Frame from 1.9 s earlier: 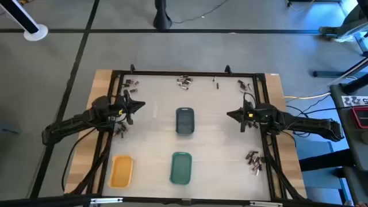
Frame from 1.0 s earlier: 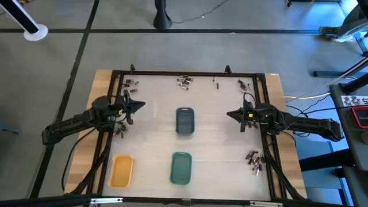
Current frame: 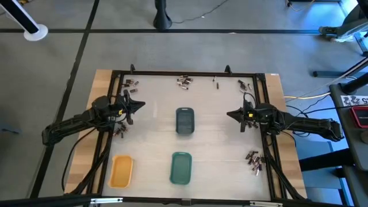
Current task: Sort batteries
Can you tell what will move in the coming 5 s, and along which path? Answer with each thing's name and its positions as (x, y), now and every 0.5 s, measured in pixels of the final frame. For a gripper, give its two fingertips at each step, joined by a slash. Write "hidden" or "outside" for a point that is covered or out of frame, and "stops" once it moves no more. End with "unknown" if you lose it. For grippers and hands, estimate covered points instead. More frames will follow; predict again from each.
robot's left gripper: (145, 103)/(145, 103) (145, 103)/(145, 103) (145, 103)/(145, 103) (145, 103)/(145, 103) (145, 103)/(145, 103) (145, 100)/(145, 100) (135, 84)/(135, 84) (137, 77)/(137, 78) (130, 89)/(131, 90) (131, 86)/(135, 92) (132, 89)/(135, 95)
robot's right gripper: (227, 114)/(227, 114) (227, 114)/(227, 114) (227, 114)/(227, 114) (227, 114)/(227, 114) (232, 99)/(232, 99) (230, 92)/(230, 92) (210, 85)/(210, 85) (202, 88)/(202, 88) (199, 89)/(200, 89) (197, 92)/(197, 92) (197, 92)/(197, 92)

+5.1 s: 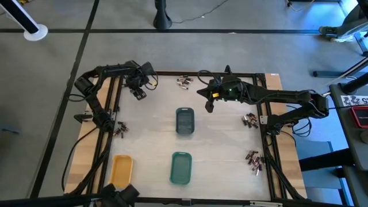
robot's left gripper: (131, 88)/(135, 94) (132, 88)/(136, 93) (135, 91)/(137, 96) (137, 95)/(137, 96) (137, 97)/(137, 98) (148, 102)/(148, 103) (176, 111)/(177, 112) (184, 118)/(185, 119) (183, 117)/(185, 119) (154, 95)/(158, 96) (139, 84)/(143, 85)
robot's right gripper: (197, 92)/(197, 92) (197, 92)/(197, 92) (197, 92)/(197, 92) (197, 93)/(197, 93) (196, 94)/(196, 94) (196, 94)/(196, 94) (198, 95)/(198, 94) (204, 93)/(204, 93) (205, 93)/(205, 93) (205, 91)/(205, 91) (203, 88)/(203, 87)

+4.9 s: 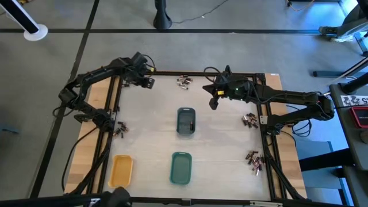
robot's left gripper: (143, 85)/(147, 86) (135, 84)/(138, 86) (129, 88)/(132, 90) (133, 86)/(137, 88) (133, 81)/(137, 84) (133, 81)/(138, 85) (134, 84)/(138, 88) (134, 84)/(138, 88) (134, 85)/(135, 85) stops

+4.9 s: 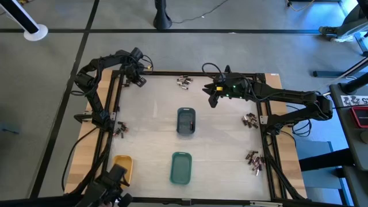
robot's left gripper: (135, 83)/(135, 83) (138, 81)/(138, 82) (135, 91)/(135, 92) (125, 115)/(125, 115) (126, 139)/(126, 139) (124, 159)/(124, 160) (116, 164)/(116, 165) (119, 162)/(118, 168) (131, 133)/(133, 141) (161, 113)/(163, 120) (167, 105)/(169, 111)
robot's right gripper: (202, 89)/(204, 86) (202, 91)/(204, 88) (204, 93)/(205, 90) (198, 103)/(199, 99) (194, 101)/(195, 98) (193, 107)/(194, 104) (191, 111)/(193, 108) (191, 110)/(193, 107) (192, 116)/(192, 113) (218, 129)/(219, 126) (237, 119)/(241, 116)

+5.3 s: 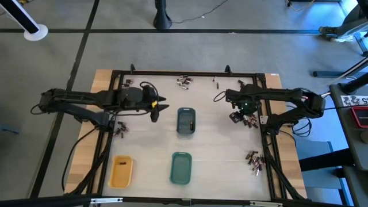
black battery: (244, 121) (244, 121) (243, 122) (239, 122) (227, 118) hidden (186, 118) stops
robot's left gripper: (166, 99)/(168, 104) (165, 93)/(168, 98) (165, 95)/(167, 100) (163, 94)/(165, 99) (156, 87)/(159, 91) (149, 85)/(154, 88) (138, 90)/(143, 92) (138, 92)/(144, 94) (142, 97)/(146, 100) (150, 104)/(152, 108) (151, 104)/(154, 109)
robot's right gripper: (241, 120)/(248, 116) (239, 125)/(245, 121) (237, 123)/(242, 121) (241, 125)/(242, 124) (219, 117)/(220, 117) (190, 112)/(190, 112) (185, 116)/(186, 115) (185, 116)/(187, 115) (185, 116)/(187, 114) (207, 106)/(210, 102) (234, 108)/(237, 106)

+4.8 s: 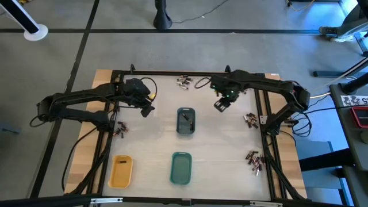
slim silver battery: (246, 118) (246, 118) (246, 118) hidden hidden hidden hidden hidden hidden (179, 171) (178, 175)
robot's left gripper: (151, 104)/(154, 108) (151, 104)/(154, 109) (151, 104)/(154, 108) (151, 104)/(154, 108) (152, 104)/(155, 108) (152, 103)/(155, 108) (154, 102)/(156, 107) (153, 105)/(154, 111) (153, 105)/(154, 111) (153, 105)/(155, 110) (158, 100)/(161, 104)
robot's right gripper: (226, 105)/(229, 102) (239, 116)/(243, 113) (243, 121)/(246, 119) (243, 123)/(245, 122) (234, 118)/(235, 117) (205, 121)/(206, 121) (185, 146)/(186, 146) (181, 165)/(181, 164) (184, 164)/(186, 161) (185, 149)/(187, 145) (195, 118)/(196, 115)

